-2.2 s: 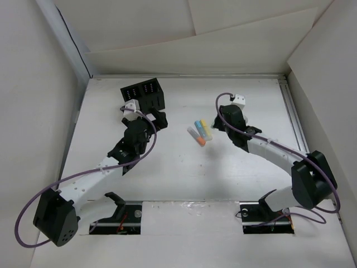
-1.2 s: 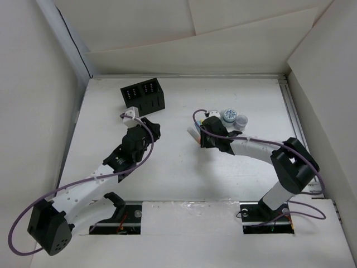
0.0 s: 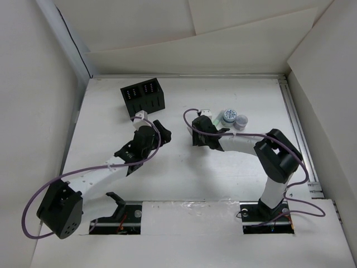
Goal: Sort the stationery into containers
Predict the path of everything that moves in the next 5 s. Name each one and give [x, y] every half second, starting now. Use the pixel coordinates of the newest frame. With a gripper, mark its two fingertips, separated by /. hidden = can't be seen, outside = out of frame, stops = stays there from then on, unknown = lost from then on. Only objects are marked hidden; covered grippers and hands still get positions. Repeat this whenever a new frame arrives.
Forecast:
orange highlighter: [195, 136] hidden [190, 135] [185, 137] [183, 136] [183, 135] [178, 131] [158, 107] [139, 80] hidden hidden
robot's left gripper: [158, 137]/[169, 132] [167, 136]/[176, 132] [173, 131]/[182, 126] [174, 125]/[182, 121] [172, 126]/[180, 121] [177, 126]/[180, 124] [178, 124]/[180, 123] [147, 96]/[149, 93] [120, 78]/[123, 75] [116, 82]/[119, 80] [119, 81]/[121, 79]
robot's right gripper: [194, 140]/[201, 140] [195, 140]/[199, 139] [188, 139]/[192, 138] [185, 142]/[188, 141] [185, 140]/[188, 139] [183, 139]/[186, 138] [181, 139]/[187, 138] [184, 130]/[195, 127] [188, 134]/[200, 131] [188, 135]/[199, 133] [199, 131]/[201, 131]

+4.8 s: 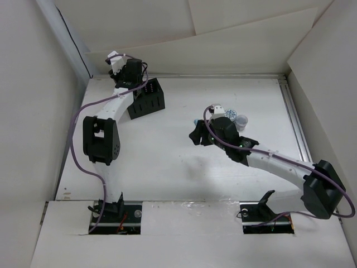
blue highlighter: [201, 130] [201, 130] [201, 130] [201, 130] [200, 130] [199, 130] [198, 130] [188, 129] [181, 134] stops
robot's left gripper: [116, 82]/[119, 80] [121, 85]/[124, 82] [118, 88]/[123, 85] [118, 82]/[125, 76] [151, 110]/[158, 106] [158, 121]/[166, 117] [163, 123]/[171, 119] [169, 123]/[176, 118] [172, 125]/[180, 121] [176, 124]/[179, 122] [176, 123]/[179, 122]
robot's right gripper: [190, 135]/[199, 133] [202, 128]/[208, 129] [201, 128]/[212, 131] [202, 131]/[210, 132] [201, 132]/[206, 132] [197, 132]/[203, 133] [198, 133]/[201, 134] [189, 133]/[192, 133] [182, 138]/[185, 137] [180, 138]/[183, 138] [178, 134]/[187, 133]

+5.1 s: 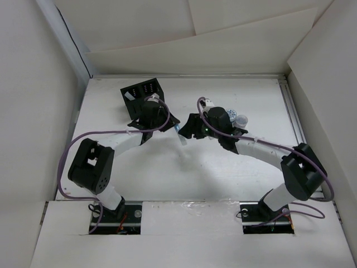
blue highlighter: [180, 135] [160, 99] [133, 90] hidden hidden hidden hidden hidden [138, 99] hidden [138, 99]
robot's left gripper: [175, 123]/[179, 121] [149, 89]/[152, 86] [117, 81]/[120, 77] [113, 83]/[116, 79] [117, 82]/[120, 79] [115, 82]/[119, 79] [115, 82]/[118, 79] [116, 88]/[120, 85] [115, 83]/[122, 76] [144, 96]/[152, 90] [155, 121]/[162, 117]
robot's right gripper: [179, 132]/[188, 131] [189, 124]/[198, 123] [194, 126]/[204, 125] [195, 126]/[206, 126] [198, 125]/[209, 125] [200, 127]/[212, 128] [202, 126]/[214, 128] [204, 132]/[216, 134] [206, 130]/[218, 132] [206, 130]/[214, 132] [201, 131]/[208, 132]

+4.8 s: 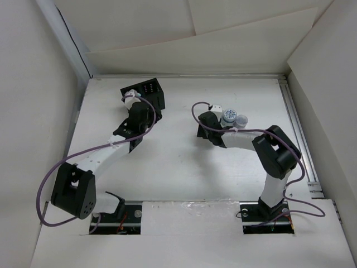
yellow highlighter: hidden hidden [191, 131] [187, 133] [185, 135] [183, 135] [170, 105] [133, 83] hidden hidden hidden
robot's left gripper: [152, 116]/[159, 111] [160, 122]/[166, 118] [167, 121]/[175, 117] [174, 127]/[182, 123] [180, 126]/[184, 124] [181, 126]/[183, 124] [162, 92]/[165, 90] [113, 70]/[116, 67] [107, 78]/[110, 75] [116, 81]/[119, 78] [118, 88]/[123, 84]
robot's right gripper: [201, 131]/[209, 132] [204, 131]/[207, 132] [193, 131]/[197, 131] [187, 137]/[190, 136] [183, 138]/[186, 137] [181, 139]/[189, 137] [190, 130]/[199, 128] [197, 127]/[199, 127] [198, 127]/[204, 126] [202, 125]/[211, 125] [208, 128]/[221, 131]

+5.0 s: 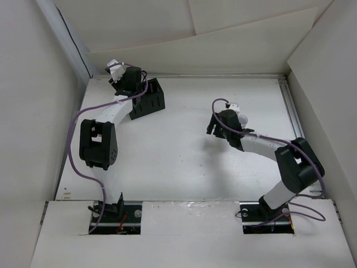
green highlighter: hidden hidden hidden hidden [189, 126] [188, 127] [188, 126] [178, 116] [143, 75] hidden hidden
robot's left gripper: [118, 88]/[123, 84] [115, 79]/[122, 71] [130, 99]/[136, 92] [151, 110]/[158, 105] [175, 115]/[183, 111] [182, 117]/[187, 114] [187, 115]/[189, 114] [177, 106]/[179, 104] [130, 63]/[132, 61] [118, 74]/[120, 71] [118, 72]/[121, 70]
robot's right gripper: [208, 128]/[221, 131] [209, 122]/[220, 125] [213, 123]/[216, 124] [204, 124]/[207, 124] [192, 134]/[196, 133] [189, 135]/[192, 134] [190, 135]/[193, 134] [191, 131]/[203, 128] [199, 128]/[199, 128] stops

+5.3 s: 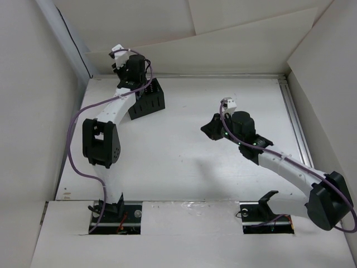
jar with blue patterned lid: hidden hidden hidden [229, 117] [229, 117] [229, 117] hidden [203, 111] [177, 94] [157, 86] [153, 85]
robot's left gripper: [118, 74]/[121, 72] [120, 78]/[123, 76] [124, 84]/[131, 79] [156, 73]/[166, 69] [214, 113]/[231, 118] [221, 110]/[237, 115] [222, 112]/[234, 115] [197, 104]/[210, 106] [148, 72]/[160, 68] [144, 78]/[156, 73] [143, 80]/[155, 76]
robot's right gripper: [201, 128]/[202, 128] [202, 127]/[203, 127] [205, 124]/[214, 123] [230, 118]/[230, 118] [244, 104]/[261, 112] [242, 106]/[260, 113] [239, 108]/[257, 114] [240, 109]/[258, 115] [234, 115]/[251, 120] [230, 117]/[248, 121] [230, 117]/[247, 121]

